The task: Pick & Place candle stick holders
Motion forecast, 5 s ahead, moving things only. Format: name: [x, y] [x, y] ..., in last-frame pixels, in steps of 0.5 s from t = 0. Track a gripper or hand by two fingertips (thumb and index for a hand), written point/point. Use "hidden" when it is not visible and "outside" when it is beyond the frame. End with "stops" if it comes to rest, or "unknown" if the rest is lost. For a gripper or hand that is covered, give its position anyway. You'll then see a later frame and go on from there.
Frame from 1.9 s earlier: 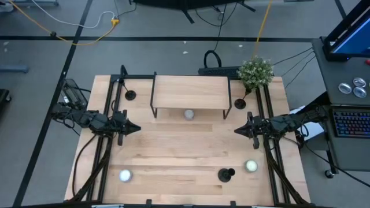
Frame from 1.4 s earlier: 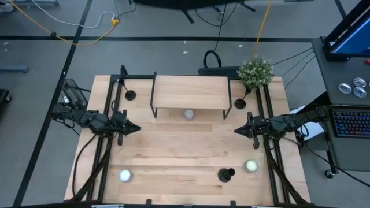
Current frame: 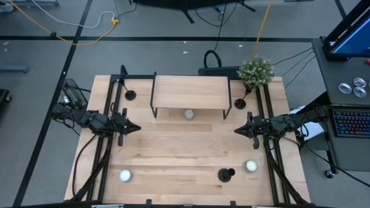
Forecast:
robot's left gripper: [140, 128]/[140, 129] [138, 120]/[138, 121] [138, 114]/[138, 115] [131, 94]/[131, 95] [117, 77]/[119, 77] [116, 75]/[117, 75] [116, 77]/[117, 77] [114, 81]/[120, 81] [113, 79]/[120, 78] [114, 82]/[121, 82] [115, 84]/[120, 83]

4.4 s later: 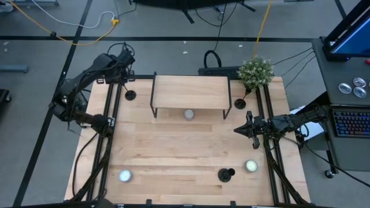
black candlestick holder: [127, 90] [127, 90] [127, 90] [127, 90] [127, 90] [121, 92] [124, 96] [131, 102] [129, 98] [138, 91] [162, 99]
robot's left gripper: [113, 81]/[121, 81] [114, 83]/[120, 83] [119, 85]/[120, 85] [120, 85]/[120, 85] [120, 86]/[120, 85] [120, 86]/[120, 86] [125, 88]/[125, 88] [128, 97]/[128, 97] [125, 91]/[125, 91] [128, 84]/[128, 84] [149, 87]/[149, 87]
robot's right gripper: [234, 131]/[234, 131] [234, 131]/[234, 131] [234, 131]/[234, 131] [234, 129]/[234, 129] [236, 128]/[236, 128] [236, 128]/[236, 128] [236, 127]/[236, 127] [236, 127]/[236, 127] [236, 127]/[236, 127] [234, 123]/[234, 123] [232, 121]/[232, 121]

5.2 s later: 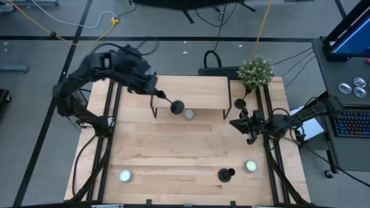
black candlestick holder: [171, 102] [183, 115] [188, 125] [185, 129] [185, 129] [184, 128] [184, 128] [184, 128] [186, 123] [197, 105] [208, 87]
robot's left gripper: [161, 94]/[161, 94] [180, 110]/[180, 110] [180, 117]/[180, 117] [176, 120]/[176, 120] [176, 120]/[176, 120] [177, 120]/[177, 120] [176, 120]/[176, 120] [176, 119]/[176, 119] [177, 116]/[181, 118] [162, 91]/[168, 96] [156, 95]/[163, 102]
robot's right gripper: [229, 122]/[229, 122] [214, 126]/[214, 126] [194, 128]/[194, 128] [190, 130]/[190, 127] [184, 129]/[185, 120] [178, 129]/[179, 120] [178, 124]/[179, 121] [178, 123]/[178, 123] [178, 122]/[179, 122] [192, 96]/[192, 96] [208, 65]/[208, 65]

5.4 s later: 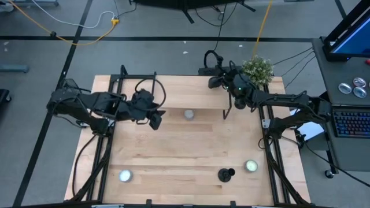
robot's left gripper: [160, 105]/[166, 111] [161, 108]/[166, 113] [161, 109]/[166, 114] [161, 109]/[166, 115] [161, 109]/[166, 115] [160, 108]/[165, 115] [160, 110]/[164, 117] [160, 111]/[164, 119] [152, 109]/[155, 117] [137, 109]/[139, 115] [134, 110]/[136, 116]
robot's right gripper: [216, 65]/[216, 65] [218, 66]/[218, 65] [220, 68]/[220, 68] [217, 70]/[219, 69] [215, 70]/[222, 67] [217, 73]/[224, 70] [221, 81]/[227, 77] [228, 88]/[234, 84] [230, 90]/[236, 85] [227, 98]/[231, 91] [239, 91]/[245, 86]

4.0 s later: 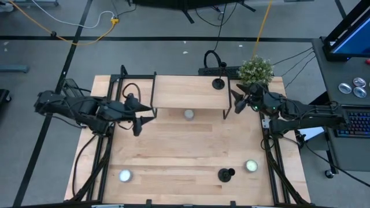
robot's left gripper: [152, 109]/[155, 117] [137, 109]/[139, 115] [134, 110]/[136, 116] stops
robot's right gripper: [230, 90]/[236, 85] [227, 98]/[231, 91] [239, 91]/[245, 86] [240, 94]/[247, 89] [244, 94]/[250, 89] [244, 96]/[249, 90] [244, 97]/[249, 92] [249, 99]/[253, 93] [245, 98]/[248, 91] [245, 95]/[248, 89] [242, 99]/[246, 92]

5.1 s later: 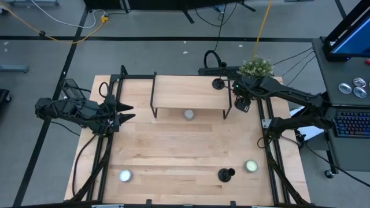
black candlestick holder: [243, 99] [244, 101] [246, 102] [247, 103] [237, 110] [228, 117] [219, 125] [214, 95] [215, 89] [221, 93] [224, 95]
human hand: outside outside outside outside outside outside [101, 12]/[100, 16] [99, 11]/[97, 15] [100, 6]/[98, 9] outside outside
robot's right gripper: [242, 99]/[246, 93] [245, 96]/[246, 95] [249, 97]/[249, 97] [253, 102]/[253, 102] [248, 106]/[248, 106] [243, 120]/[243, 120] [224, 118]/[224, 118] [222, 92]/[222, 91] [225, 85]/[225, 85] [230, 89]/[230, 88] [232, 90]/[232, 89]

